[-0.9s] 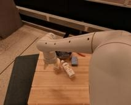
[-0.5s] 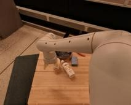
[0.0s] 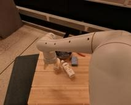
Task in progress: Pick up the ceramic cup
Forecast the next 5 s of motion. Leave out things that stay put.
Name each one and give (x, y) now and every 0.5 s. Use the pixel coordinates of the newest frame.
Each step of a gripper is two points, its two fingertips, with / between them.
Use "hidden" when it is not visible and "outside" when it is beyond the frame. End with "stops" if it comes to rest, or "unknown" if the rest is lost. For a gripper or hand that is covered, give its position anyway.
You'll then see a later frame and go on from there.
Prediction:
robot's right gripper: (46, 70)/(59, 68) (46, 70)/(59, 68) (46, 70)/(59, 68) (46, 69)/(59, 68) (50, 61)/(62, 60) (54, 58)/(65, 57) (55, 59)/(65, 58) (55, 60)/(65, 59) (54, 60)/(65, 57) (53, 62)/(64, 60) (54, 63)/(64, 61)

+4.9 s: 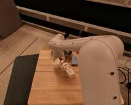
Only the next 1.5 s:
white ceramic cup: (56, 63) (56, 63) (55, 64) (53, 60)
robot's right gripper: (54, 63)/(64, 60) (54, 66)/(63, 63) (58, 64)/(60, 63) (57, 60)/(58, 60)

